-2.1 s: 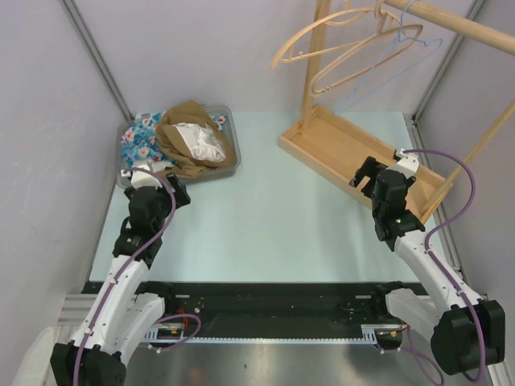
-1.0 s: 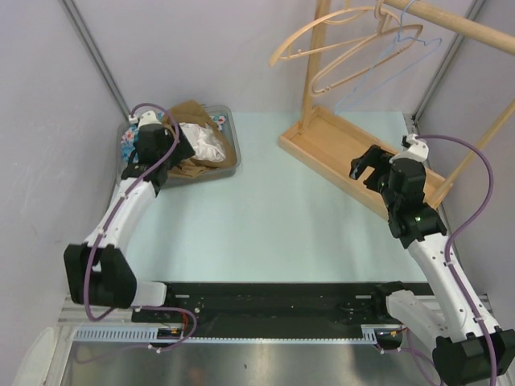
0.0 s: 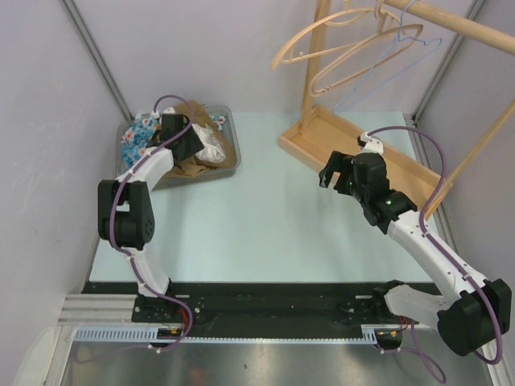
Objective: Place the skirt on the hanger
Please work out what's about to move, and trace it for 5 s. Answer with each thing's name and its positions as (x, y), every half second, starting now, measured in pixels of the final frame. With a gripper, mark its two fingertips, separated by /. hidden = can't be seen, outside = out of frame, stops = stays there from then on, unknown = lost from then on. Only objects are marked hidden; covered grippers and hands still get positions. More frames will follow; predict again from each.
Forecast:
brown skirt with white lining: (196, 141) (196, 141) (196, 141) (197, 142) (212, 134) (235, 145) (252, 231) (252, 249) stops
robot's left gripper: (186, 154)/(200, 146) (175, 148)/(191, 138) (180, 150)/(190, 144) (188, 137)/(188, 137) (203, 92)/(203, 92) (212, 66)/(212, 66) (257, 188)/(257, 188) (236, 230)/(236, 230) (238, 264)/(238, 264) (228, 262)/(244, 263) (229, 206)/(256, 208)
robot's right gripper: (321, 173)/(347, 179) (319, 173)/(345, 178) (318, 174)/(344, 179) (320, 174)/(347, 179) (327, 169)/(354, 174) (341, 160)/(368, 168) (347, 163)/(373, 170) (309, 204)/(332, 207) (288, 233)/(311, 234) (286, 245)/(296, 245) (295, 247)/(295, 247)

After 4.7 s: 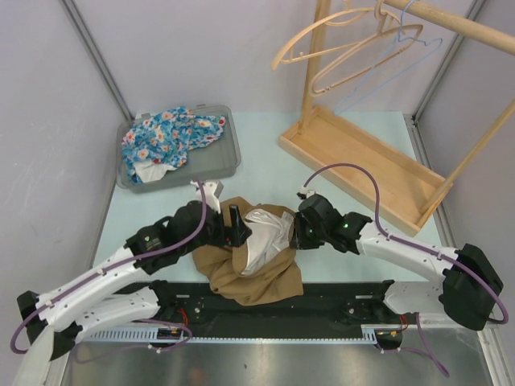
brown skirt with white lining: (251, 251) (249, 252) (253, 243) (259, 210) (262, 205) (263, 223) (265, 226) stops
light blue wire hanger: (394, 61) (394, 61) (394, 61) (394, 61) (394, 61) (394, 61) (394, 61) (394, 61) (394, 61) (394, 62) (400, 81)
robot's left gripper: (226, 226)/(251, 229) (227, 212)/(253, 217) (248, 199)/(248, 199) (224, 155)/(224, 155) (220, 174)/(220, 174) (235, 233)/(235, 233) (237, 218)/(239, 218) (221, 222)/(240, 223) (216, 210)/(236, 211) (215, 209)/(235, 210) (217, 196)/(239, 198)
robot's right gripper: (291, 245)/(295, 244) (295, 246)/(295, 246) (300, 235)/(300, 235) (312, 160)/(312, 160) (299, 185)/(299, 185) (307, 227)/(307, 227) (301, 214)/(322, 212) (330, 133)/(359, 135) (359, 77)/(385, 85) (369, 72)/(369, 72) (380, 86)/(380, 86)

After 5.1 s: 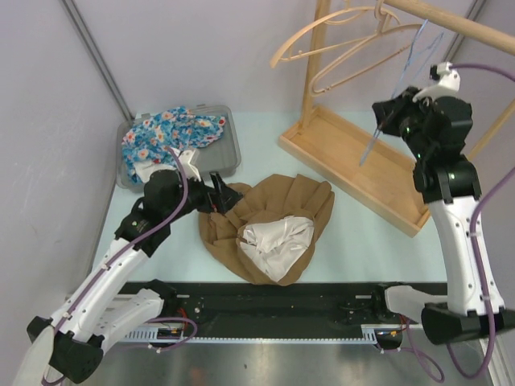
light blue wire hanger: (402, 87) (335, 163) (282, 184) (267, 182) (265, 180) (265, 175) (265, 175) (269, 178) (301, 195) (332, 224) (349, 239)
robot's left gripper: (220, 191)/(242, 194) (251, 175)/(264, 179) (259, 172)/(267, 174) (253, 173)/(253, 173) (248, 176)/(248, 176) (247, 170)/(247, 170) (246, 171)/(246, 171) (247, 173)/(247, 173) (238, 192)/(251, 186) (258, 225)/(270, 226) (259, 244)/(271, 243)
robot's right gripper: (376, 105)/(376, 105) (328, 200)/(328, 200) (276, 213)/(276, 213) (269, 205)/(270, 202) (261, 183)/(272, 174) (276, 164)/(286, 159) (265, 162)/(278, 153) (269, 155)/(269, 155) (291, 160)/(291, 160) (324, 200)/(324, 200) (343, 212)/(343, 212)

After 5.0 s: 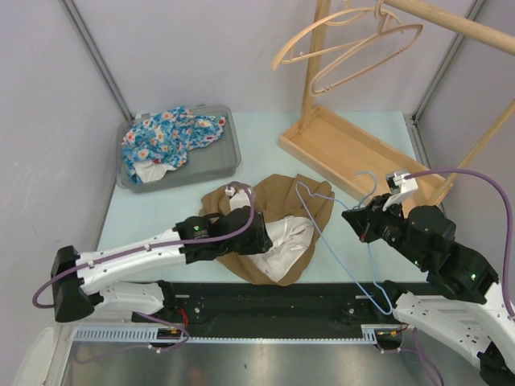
light blue wire hanger: (349, 239) (351, 239) (352, 240) (352, 240) (352, 240) (353, 241) (349, 256) (342, 265) (326, 258) (315, 256) (309, 258)
robot's left gripper: (259, 244)/(271, 243) (255, 243)/(267, 241) (256, 238)/(265, 237) (248, 241)/(261, 239) (253, 239)/(253, 239) (251, 236)/(251, 236) (254, 229)/(254, 229) (254, 230)/(254, 230) (255, 226)/(255, 226) (250, 217)/(250, 217) (252, 211)/(252, 211)
robot's right gripper: (343, 212)/(343, 212) (347, 213)/(347, 213) (348, 214)/(348, 214) (349, 214)/(349, 214) (350, 215)/(350, 215) (350, 215)/(350, 215) (342, 232)/(342, 232) (331, 248)/(331, 248) (317, 239)/(317, 239) (301, 242)/(301, 242) (298, 244)/(298, 244)

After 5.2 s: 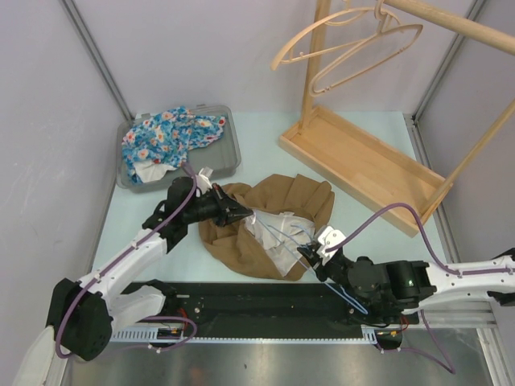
light blue wire hanger: (309, 259) (304, 259) (301, 259) (300, 260) (298, 261) (298, 262) (297, 261) (293, 259) (289, 256) (287, 257) (281, 251)
robot's left gripper: (252, 211)/(252, 211) (249, 207)/(249, 207) (250, 207)/(250, 207) (250, 207)/(250, 207) (249, 207)/(249, 207) (248, 205)/(248, 205) (248, 207)/(248, 207) (243, 208)/(250, 199) (232, 205)/(243, 197) (231, 211)/(234, 209) (226, 211)/(229, 210)
robot's right gripper: (298, 247)/(298, 247) (297, 257)/(297, 257) (294, 254)/(294, 254) (290, 254)/(290, 254) (289, 256)/(289, 256) (292, 258)/(292, 258) (286, 253)/(286, 253) (284, 251)/(284, 251) (280, 251)/(280, 251) (277, 253)/(277, 253) (272, 245)/(272, 245)

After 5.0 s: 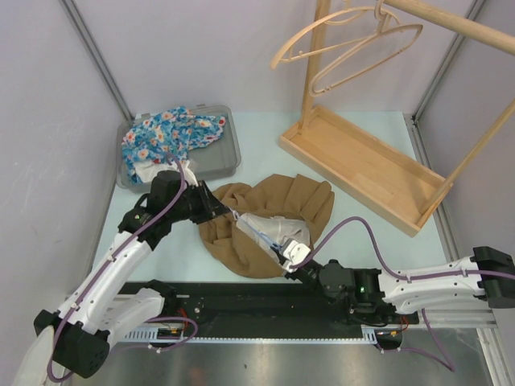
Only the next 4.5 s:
brown skirt with white lining: (266, 225) (266, 225) (266, 225) (266, 225) (266, 225) (266, 225) (267, 227) (266, 231) (266, 235) (266, 236)
light blue wire hanger: (281, 251) (276, 246) (272, 242) (273, 242) (273, 241) (270, 238) (272, 238) (279, 244) (279, 253) (282, 249)
robot's left gripper: (226, 211)/(229, 210) (222, 210)/(227, 209) (225, 215)/(229, 214) (221, 208)/(228, 208) (231, 210)/(231, 210) (233, 216)/(233, 216) (208, 199)/(231, 208) (239, 219)/(252, 236) (249, 234)/(257, 248) (257, 245)/(257, 245)
robot's right gripper: (272, 245)/(272, 245) (264, 237)/(264, 237) (260, 231)/(260, 231) (261, 229)/(261, 229) (261, 229)/(261, 229) (258, 223)/(258, 223) (261, 222)/(261, 222) (262, 232)/(262, 232) (264, 245)/(264, 245) (267, 243)/(269, 235)

